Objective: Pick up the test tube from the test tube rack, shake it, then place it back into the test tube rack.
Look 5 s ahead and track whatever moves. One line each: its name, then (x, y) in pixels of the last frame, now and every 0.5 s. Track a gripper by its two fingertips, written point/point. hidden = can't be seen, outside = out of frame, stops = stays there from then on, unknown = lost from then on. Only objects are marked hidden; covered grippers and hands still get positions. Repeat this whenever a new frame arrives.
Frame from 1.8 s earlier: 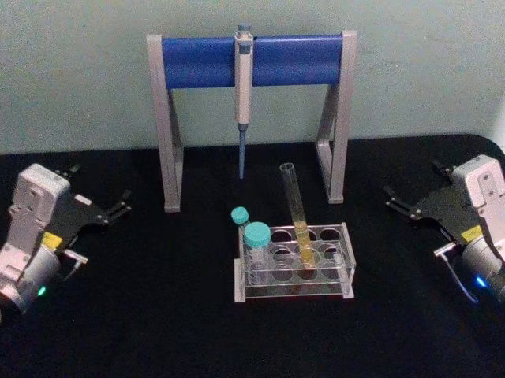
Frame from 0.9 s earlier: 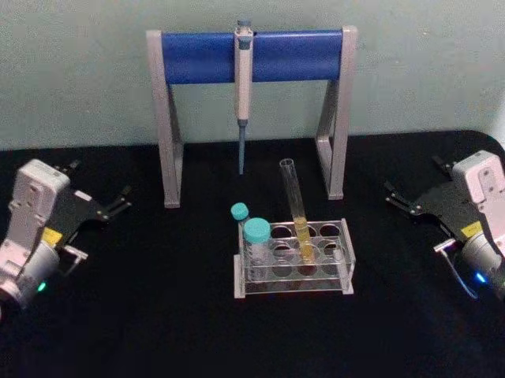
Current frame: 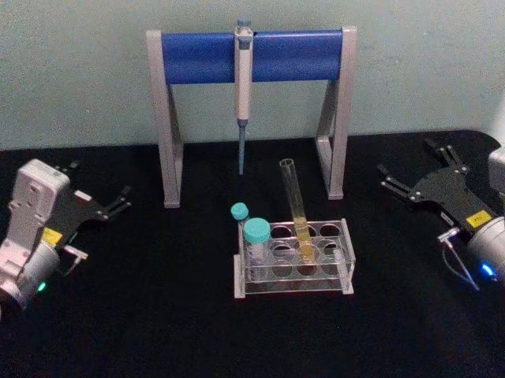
glass test tube with yellow liquid: (297, 215) (297, 215) (297, 215) (297, 215) (297, 215) (297, 215) (297, 215) (299, 215) (300, 211) (300, 204) (308, 170)
robot's right gripper: (383, 175)/(428, 150) (339, 200)/(375, 165) (305, 218)/(336, 181) (288, 217)/(318, 182) (280, 211)/(310, 177) (280, 209)/(309, 176) (282, 205)/(306, 178) (290, 197)/(300, 186) (292, 195)/(299, 187) (292, 192)/(299, 184) (303, 155)/(311, 147)

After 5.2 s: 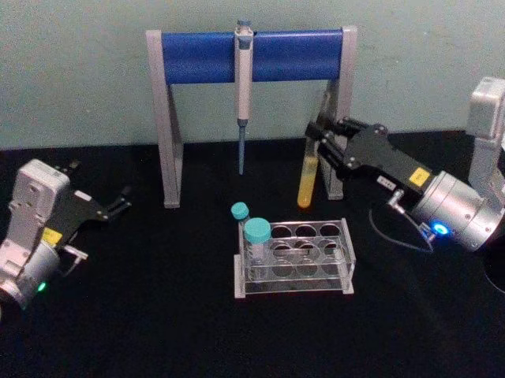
glass test tube with yellow liquid: (313, 150) (324, 133) (333, 145) (342, 158) (347, 162) (333, 136) (344, 143) (356, 150) (332, 124) (316, 139) (348, 142)
robot's right gripper: (314, 130)/(322, 123) (326, 118)/(335, 111) (322, 116)/(330, 108) (321, 144)/(326, 135) (350, 142)/(358, 132) (333, 117)/(342, 110) (337, 136)/(343, 129) (354, 134)/(362, 125) (330, 111)/(339, 103) (322, 120)/(327, 113) (358, 137)/(364, 129)

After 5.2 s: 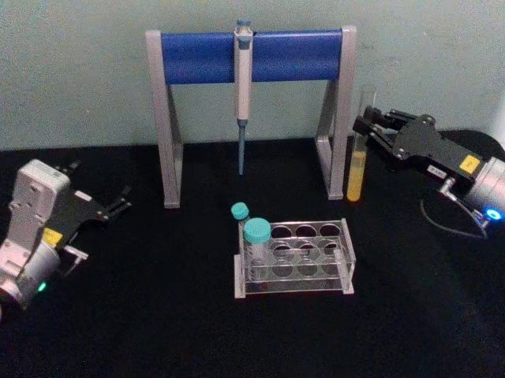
glass test tube with yellow liquid: (361, 143) (330, 123) (313, 144) (337, 156) (336, 151) (330, 155) (311, 175) (308, 184) (305, 193) (302, 202) (302, 206)
robot's right gripper: (360, 127)/(368, 119) (329, 108)/(337, 100) (315, 126)/(321, 118) (341, 134)/(347, 126) (337, 131)/(343, 123) (332, 133)/(339, 125) (309, 156)/(315, 147) (303, 169)/(309, 160) (301, 176)/(306, 168) (298, 186)/(304, 178) (298, 192)/(303, 184)

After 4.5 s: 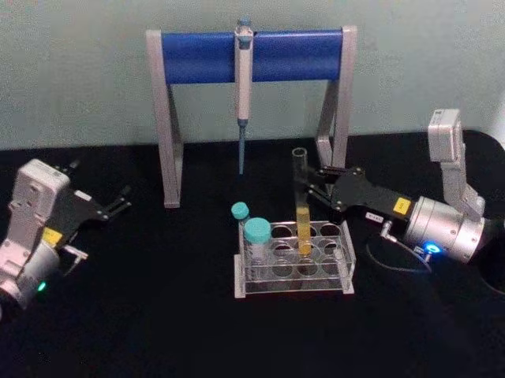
glass test tube with yellow liquid: (302, 202) (302, 206) (302, 211) stops
robot's right gripper: (298, 186)/(304, 178) (298, 192)/(303, 184) (298, 196)/(304, 188) (297, 198)/(303, 190) (297, 197)/(303, 189) (291, 203)/(306, 182) (288, 210)/(311, 177) (294, 196)/(318, 162) (361, 126)/(404, 105) (373, 183)/(419, 163) (373, 193)/(418, 173)

